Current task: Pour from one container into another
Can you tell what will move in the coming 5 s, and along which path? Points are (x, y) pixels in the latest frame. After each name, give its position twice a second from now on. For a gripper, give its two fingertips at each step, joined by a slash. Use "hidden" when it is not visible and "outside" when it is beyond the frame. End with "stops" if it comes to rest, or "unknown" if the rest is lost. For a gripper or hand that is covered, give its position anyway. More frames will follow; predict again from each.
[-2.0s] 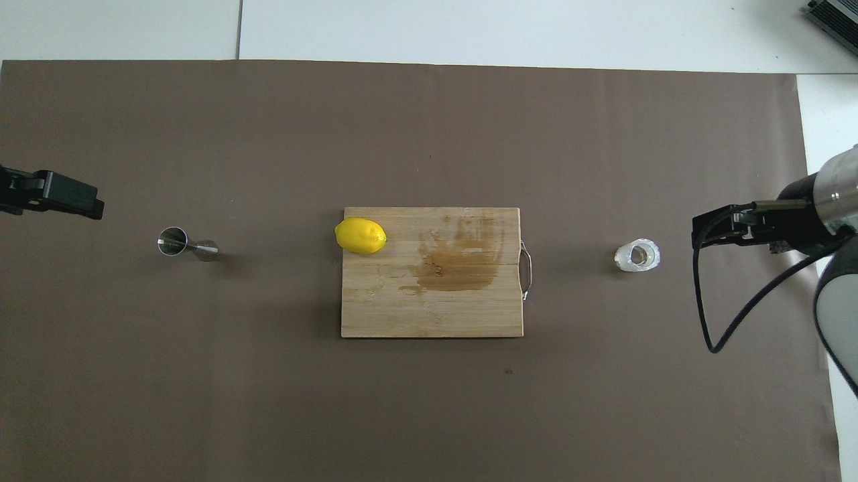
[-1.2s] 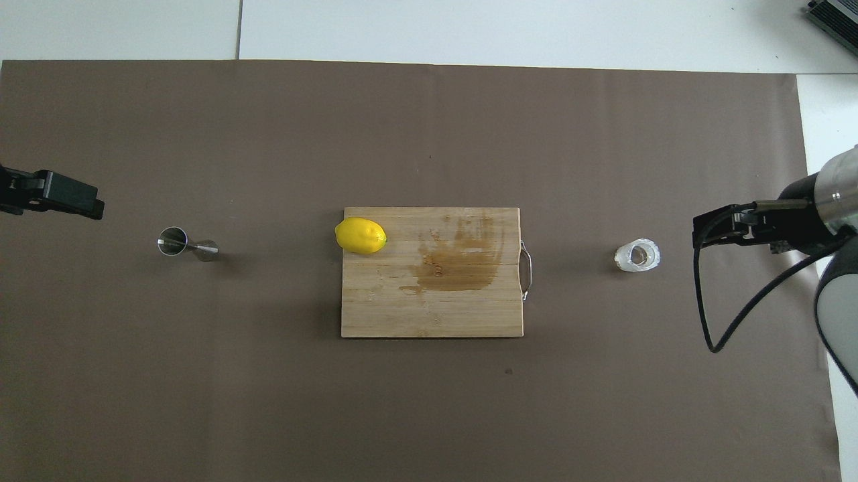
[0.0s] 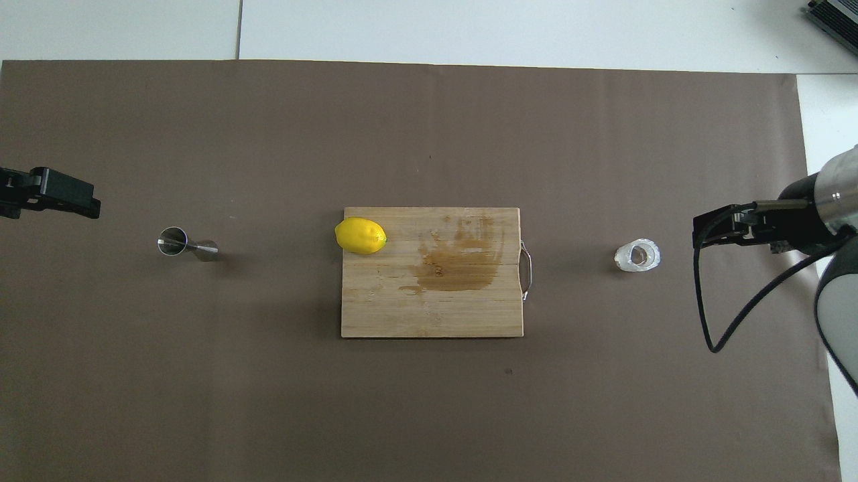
robot's left gripper: (82, 210)/(6, 217) (69, 204)/(9, 237) (96, 203)/(54, 248) (111, 217)/(85, 267) (141, 217)/(119, 266) (178, 208)/(158, 256) (177, 215)/(158, 264) (177, 224)/(159, 273) (180, 221)/(163, 270) (182, 222)/(167, 269) (184, 228)/(172, 264)

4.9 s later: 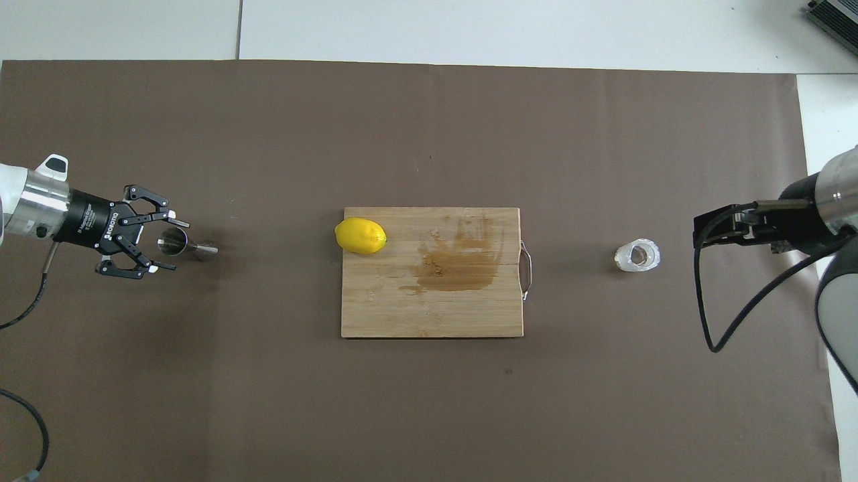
steel jigger: (186, 245) (186, 245) (186, 245) (186, 245) (193, 236) (273, 227) (375, 227) (415, 237) (467, 268) (470, 272) (469, 275)
robot's left gripper: (183, 227)/(171, 265) (183, 228)/(172, 262) (184, 230)/(174, 260) (184, 232)/(175, 258) (189, 218)/(181, 245) (268, 201)/(259, 230) (383, 209)/(378, 239) (461, 241)/(456, 271) (474, 258)/(467, 285) stops

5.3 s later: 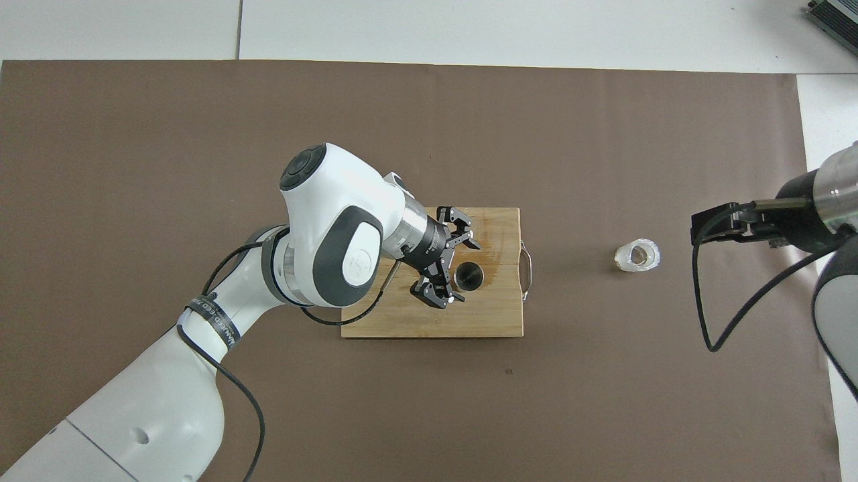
robot's left gripper: (475, 243)/(461, 293) (438, 207)/(416, 258) (336, 182)/(305, 234) (229, 173)/(184, 221) (171, 182)/(112, 219) (125, 199)/(60, 226) (112, 229)/(40, 246) (93, 234)/(20, 245) (91, 216)/(17, 224) (102, 220)/(28, 218) (105, 230)/(29, 226)
robot's right gripper: (769, 238)/(696, 237) (760, 226)/(691, 238) (743, 213)/(694, 252) (709, 216)/(698, 271) (675, 226)/(684, 277) (652, 231)/(666, 278) (635, 244)/(650, 288) (630, 248)/(646, 292) (637, 250)/(651, 294) (649, 253)/(662, 298) (644, 252)/(658, 297)

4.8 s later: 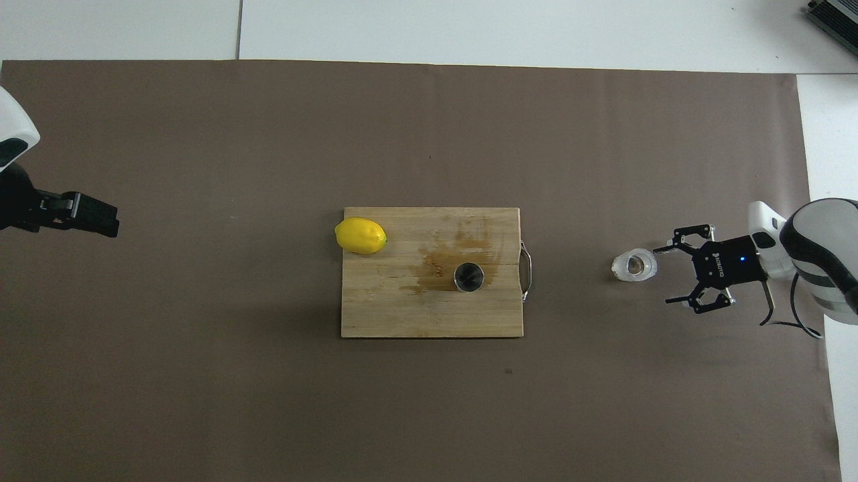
small clear glass: (634, 265) (634, 265) (634, 265) (634, 265) (634, 265) (634, 265) (633, 264) (625, 252) (606, 240) (568, 235) (547, 235)
robot's right gripper: (653, 253)/(665, 298) (638, 252)/(653, 297) (637, 247)/(652, 292) (628, 244)/(642, 288) (623, 243)/(637, 287) (614, 246)/(627, 285) (615, 254)/(622, 278) (618, 242)/(624, 267) (589, 232)/(593, 260) (553, 224)/(554, 252) (528, 227)/(529, 255)

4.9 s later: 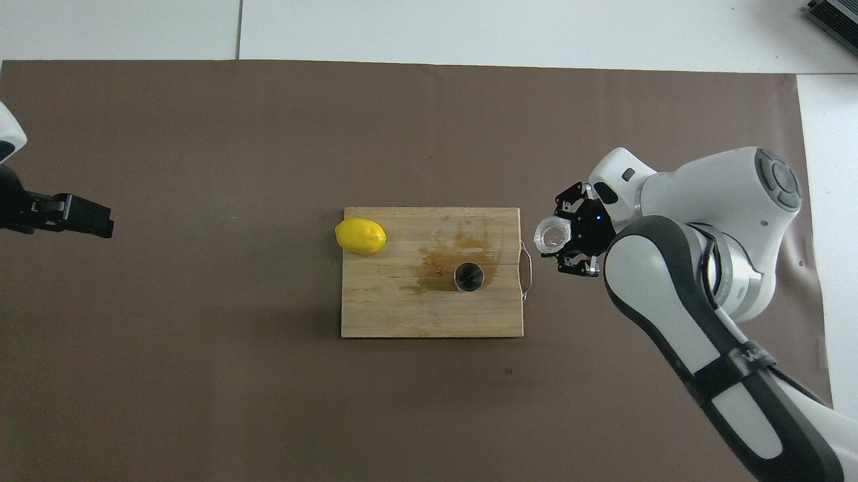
small clear glass: (554, 236) (527, 235) (507, 238) (504, 245) (501, 256) (496, 265) hidden (513, 262) (506, 262) (499, 265) (494, 266)
robot's right gripper: (530, 228)/(530, 255) (516, 223)/(514, 251) (502, 228)/(499, 256) (508, 231)/(506, 260) (502, 239)/(501, 268) (503, 246)/(502, 275) (504, 252)/(505, 281) (503, 251)/(505, 280) (497, 246)/(500, 274) stops

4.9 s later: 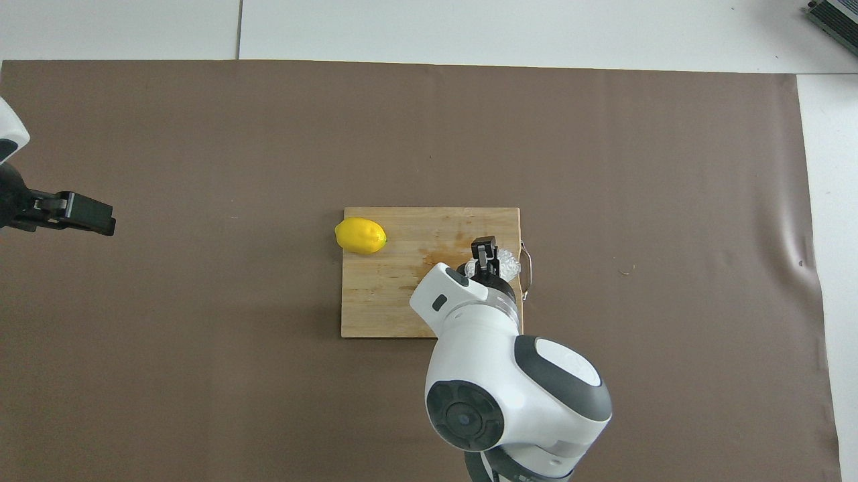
small clear glass: (493, 266) (496, 266) (496, 265) (497, 266) (497, 267) (494, 269) (494, 270) (501, 269) hidden (564, 248) (588, 252)
robot's right gripper: (490, 248)/(494, 276) (492, 248)/(498, 274) (493, 246)/(499, 272) (493, 245)/(498, 272) (494, 246)/(500, 272) (492, 249)/(495, 275) (487, 252)/(488, 279) (496, 249)/(495, 278) (519, 237)/(516, 267) (561, 236)/(557, 263) (591, 243)/(589, 268)

